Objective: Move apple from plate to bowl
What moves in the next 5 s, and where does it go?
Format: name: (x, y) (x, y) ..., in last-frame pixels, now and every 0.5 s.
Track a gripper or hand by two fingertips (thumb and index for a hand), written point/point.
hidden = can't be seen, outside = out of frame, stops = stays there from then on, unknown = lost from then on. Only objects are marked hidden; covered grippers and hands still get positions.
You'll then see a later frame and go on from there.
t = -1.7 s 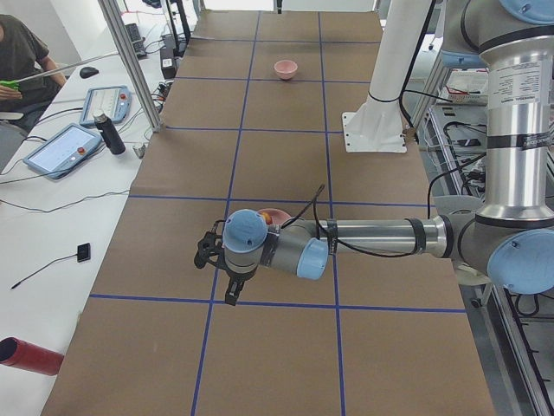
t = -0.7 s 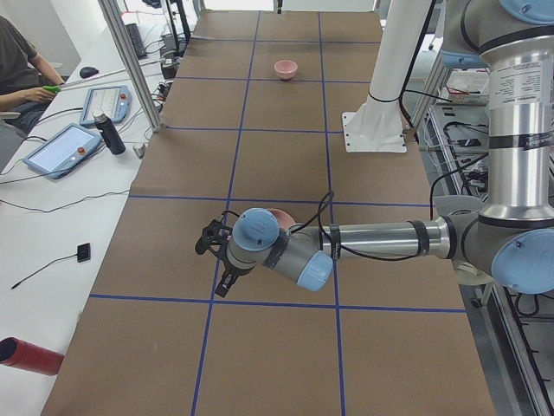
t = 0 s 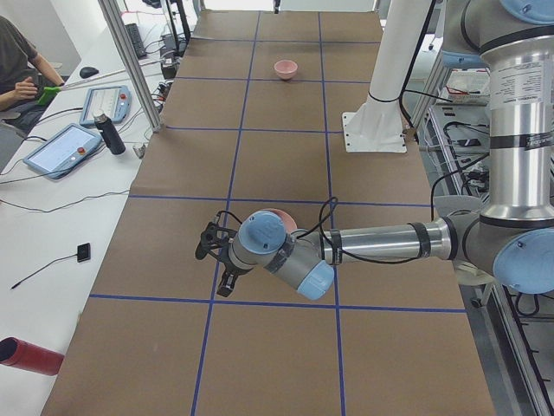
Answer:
small pink bowl: (286, 69) (286, 69) (286, 69) (286, 69) (286, 69) (285, 69) (283, 70) (270, 79) (258, 87) (250, 101) (248, 107)
hand on the left: (30, 79)/(37, 88) (40, 96)/(45, 101) (44, 103)/(48, 107) stops
robot's left gripper: (221, 287)/(233, 257) (228, 294)/(237, 263) (229, 294)/(236, 263) (227, 292)/(235, 261) (227, 292)/(235, 261) (227, 281)/(234, 251) (235, 249)/(239, 222) (247, 229)/(252, 206) (254, 232)/(259, 211) (259, 231)/(263, 210) (259, 233)/(263, 213)
robot's right gripper: (276, 17)/(276, 11) (275, 29)/(276, 25) (277, 49)/(279, 44) (280, 62)/(281, 55) (284, 67)/(284, 61) (285, 67)/(285, 65) (285, 66)/(285, 65) (269, 70)/(270, 70) (259, 83)/(259, 83) (254, 96)/(254, 95) (252, 101)/(252, 101)

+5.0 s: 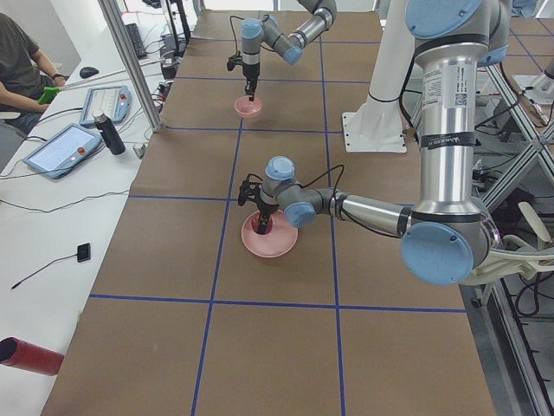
red-yellow apple: (262, 223) (262, 223) (262, 221) (262, 217) (262, 212) (262, 196) (260, 154) (258, 115) (254, 116) (250, 117) (247, 119)
small pink bowl: (248, 107) (248, 112) (247, 116) (247, 118) stops
robot's left gripper: (259, 233)/(264, 213) (258, 232)/(262, 212) (257, 232)/(262, 212) (257, 232)/(261, 213) (257, 231)/(260, 215) (259, 211)/(262, 195) (263, 152)/(264, 138) (257, 122)/(257, 110) (246, 116)/(246, 105) (242, 120)/(243, 109) (244, 123)/(245, 112)
robot's right gripper: (252, 101)/(252, 101) (252, 106)/(252, 106) (250, 110)/(250, 110) (249, 114)/(250, 113) (248, 115)/(251, 110) (252, 92)/(256, 85) (269, 68)/(270, 60) (283, 45)/(281, 38) (289, 38)/(286, 31) stops

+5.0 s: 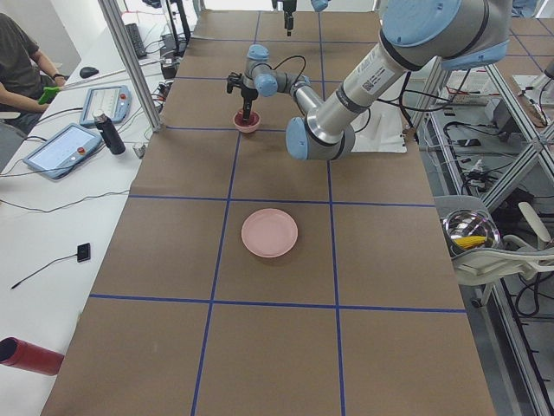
robot's left gripper: (244, 123)/(245, 112) (244, 125)/(246, 113) (247, 130)/(249, 117) (245, 157)/(253, 142) (230, 215)/(243, 195) (224, 281)/(234, 252) (223, 291)/(232, 260) (219, 293)/(227, 263) (223, 297)/(231, 267) (222, 302)/(231, 273) (219, 304)/(228, 274)
robot's right gripper: (289, 38)/(287, 31) (289, 38)/(287, 31) (288, 38)/(286, 31) (282, 34)/(280, 27) (276, 25)/(275, 19) (275, 18)/(274, 11) stops

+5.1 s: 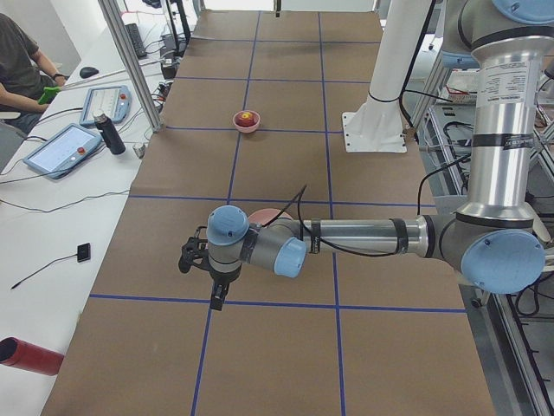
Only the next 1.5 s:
robot's left gripper: (219, 304)/(229, 275) (217, 300)/(226, 270) (227, 298)/(233, 268) (236, 296)/(239, 265)

